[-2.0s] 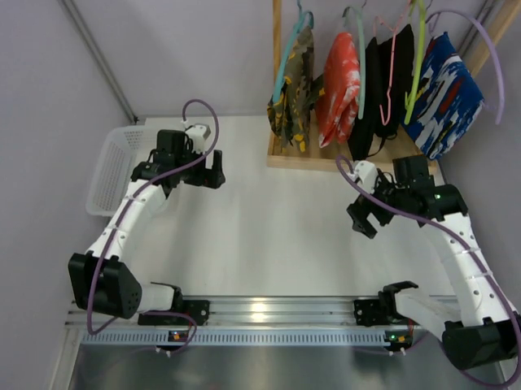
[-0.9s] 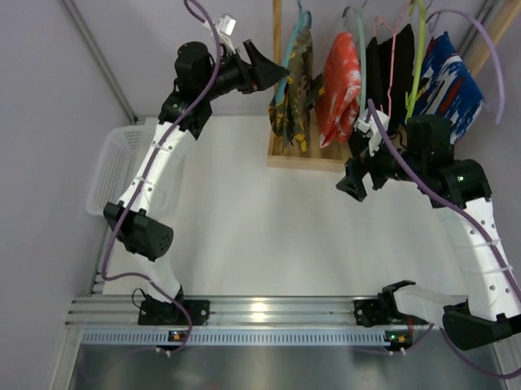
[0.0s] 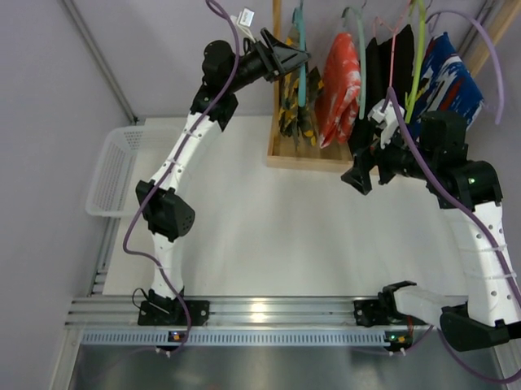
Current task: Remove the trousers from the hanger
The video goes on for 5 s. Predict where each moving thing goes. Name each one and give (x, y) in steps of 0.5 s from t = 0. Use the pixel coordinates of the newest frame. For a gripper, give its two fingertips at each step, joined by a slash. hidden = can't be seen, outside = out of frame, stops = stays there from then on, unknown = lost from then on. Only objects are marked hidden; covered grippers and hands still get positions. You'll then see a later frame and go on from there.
camouflage trousers: (298, 91) (300, 91) (301, 88) (303, 84) (305, 79) (306, 70) (307, 85) (311, 129) (302, 157) (322, 164) (313, 163)
teal hanger: (301, 50) (306, 50) (310, 50) (316, 50) (321, 49) (327, 43) (323, 57) (313, 99) (314, 150) (319, 150) (318, 152)
robot's left gripper: (303, 60)/(311, 55) (309, 58)/(316, 52) (315, 48)/(317, 46) (323, 50)/(324, 50) (330, 53)/(332, 53) (333, 45)/(336, 45) (330, 56)/(332, 57) (316, 105)/(318, 106) (315, 173)/(317, 176) (316, 173)/(318, 177) (319, 173)/(321, 176)
robot's right gripper: (343, 176)/(366, 156) (344, 175)/(367, 156) (343, 176)/(366, 157) (344, 176)/(367, 157) (343, 176)/(366, 156) (342, 172)/(365, 153) (342, 169)/(365, 150) (343, 159)/(365, 144) (335, 135)/(348, 129) (317, 146)/(322, 149) (311, 145)/(313, 148)

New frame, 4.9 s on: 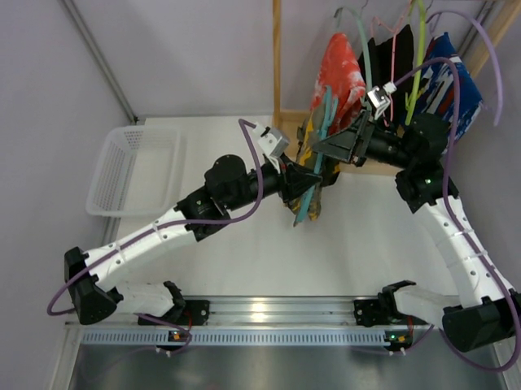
camouflage trousers: (313, 164) (312, 153) (304, 152) (310, 164) (312, 164) (311, 159) (311, 156) (312, 153) (306, 156) (297, 171) (282, 146)
teal hanger: (318, 153) (316, 146) (317, 142) (316, 150) (315, 150) (314, 147) (314, 144) (314, 141) (313, 146) (310, 152) (309, 158)
robot's left gripper: (319, 174)/(321, 176) (316, 159)/(329, 176) (249, 155)/(275, 183) (274, 186)/(291, 216) (290, 180)/(308, 210) (287, 164)/(309, 188) (277, 155)/(301, 177) (299, 163)/(307, 173) (296, 162)/(298, 165) (285, 133)/(288, 136) (264, 101)/(268, 103)
robot's right gripper: (312, 145)/(314, 149) (305, 147)/(305, 147) (305, 146)/(305, 146) (304, 143)/(304, 144) (303, 140)/(303, 140) (302, 138)/(302, 138) (302, 136)/(302, 137) (302, 137)/(302, 137) (302, 142)/(302, 143) (300, 155)/(300, 155) (300, 163)/(300, 163)

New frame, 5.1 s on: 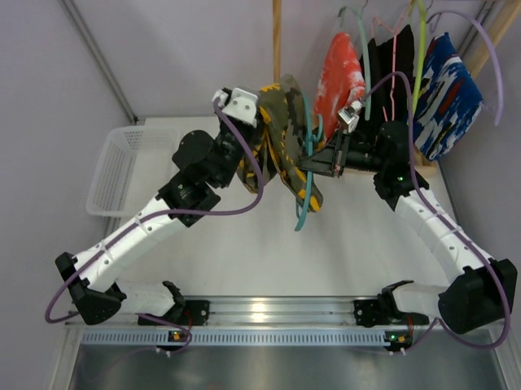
camouflage trousers: (279, 141) (232, 124) (130, 144) (98, 185) (113, 177) (141, 170) (147, 167) stops
teal hanger: (309, 159) (307, 168) (307, 168) (307, 168) (307, 168) (308, 160) (311, 144) (310, 109) (310, 100) (306, 100) (302, 102)
robot's left gripper: (257, 94)/(260, 95) (200, 65)/(204, 65) (88, 101)/(92, 99) (43, 147)/(46, 144) (77, 134)/(80, 132) (121, 136)/(124, 136) (118, 137)/(147, 134) (157, 109)/(187, 117) (257, 127)/(278, 148) (279, 141)/(301, 157) (277, 144)/(295, 155)
robot's right gripper: (299, 164)/(299, 164) (299, 175)/(299, 175) (299, 176)/(299, 176) (299, 176)/(299, 176) (300, 175)/(300, 175) (301, 171)/(301, 171) (303, 156)/(303, 156) (299, 116)/(299, 116) (297, 103)/(297, 103) (290, 107)/(290, 107) (287, 110)/(287, 110)

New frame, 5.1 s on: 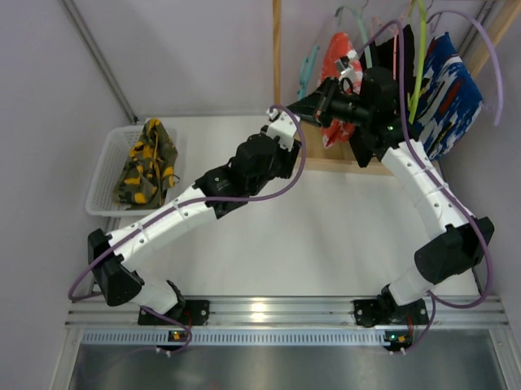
teal hanger: (300, 102) (301, 101) (297, 85) (293, 54) (290, 38) (291, 36) (293, 37) (290, 41) (284, 44) stops
robot's left gripper: (280, 147)/(295, 155) (282, 151)/(286, 152) (274, 128)/(279, 129) (281, 105)/(284, 106) (271, 75)/(274, 76) (273, 79)/(277, 80) (275, 81)/(279, 82) (262, 89)/(286, 95) (237, 94)/(267, 102) (225, 169)/(250, 176) (228, 179)/(250, 188)
robot's right gripper: (286, 110)/(286, 111) (283, 103)/(291, 117) (321, 89)/(329, 101) (345, 88)/(351, 100) (346, 90)/(352, 102) (345, 95)/(351, 106) (345, 96)/(351, 107) (346, 97)/(351, 108) (347, 107)/(357, 113) (351, 129)/(369, 129) (364, 90)/(384, 90)

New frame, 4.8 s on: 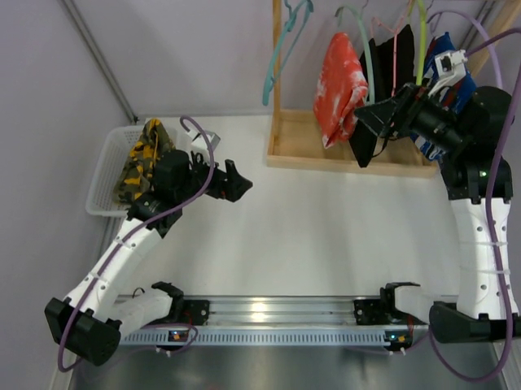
red and white trousers: (339, 90) (339, 90) (339, 90) (338, 90) (337, 86) (335, 73) (335, 70) (332, 83) (341, 116) (337, 158) (342, 162)
mint green hanger: (363, 57) (363, 57) (363, 57) (359, 57) (358, 56) (360, 50) (361, 51) (361, 64) (364, 94) (358, 131) (360, 133)
black trousers: (381, 91) (381, 91) (381, 91) (378, 94) (375, 94) (372, 94) (373, 95) (376, 98) (387, 101) stops
robot's left gripper: (228, 175)/(251, 184) (227, 179)/(250, 188) (223, 173)/(247, 183) (221, 173)/(245, 181) (221, 173)/(245, 181) (221, 170)/(245, 179) (221, 168)/(246, 177) (224, 168)/(247, 178) (228, 168)/(252, 186) (282, 178)/(302, 205) (307, 179)/(329, 204)
robot's right gripper: (357, 109)/(377, 108) (367, 49)/(386, 53) (358, 38)/(368, 46) (348, 37)/(352, 46) (339, 43)/(339, 45) (339, 39)/(339, 39) (340, 39)/(340, 39) (339, 54)/(339, 54) (344, 92)/(344, 92) (339, 118)/(339, 118) (342, 115)/(342, 115)

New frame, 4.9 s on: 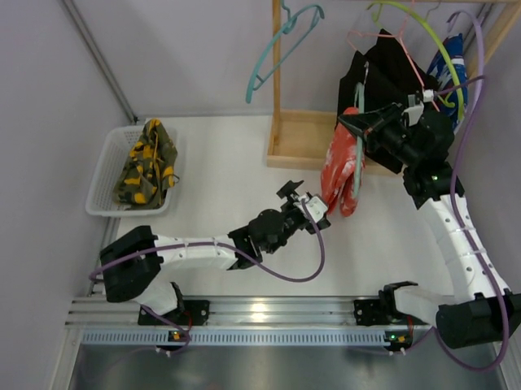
red and white trousers: (342, 163) (344, 156) (343, 154) (337, 155) (335, 148) (335, 147) (335, 146) (334, 143) (326, 148) (319, 161) (320, 144)
mint green hanger: (360, 134) (362, 126) (361, 124) (356, 124) (356, 120) (355, 118) (353, 117) (352, 116) (346, 125) (340, 136) (344, 147)
robot's left gripper: (304, 182)/(325, 206) (319, 168)/(344, 188) (319, 157)/(345, 174) (316, 162)/(342, 181) (310, 147)/(335, 160) (306, 152)/(330, 167) (308, 146)/(333, 161) (316, 143)/(333, 154) (316, 142)/(317, 143) (314, 135)/(316, 136) (310, 130)/(311, 131)
robot's right gripper: (342, 116)/(342, 117) (345, 108)/(345, 108) (343, 106)/(343, 106) (337, 106)/(337, 106) (337, 101)/(337, 102) (336, 101)/(336, 102) (335, 97)/(335, 97) (333, 98)/(333, 99) (330, 108)/(330, 108) (324, 127)/(324, 127) (331, 141)/(331, 142)

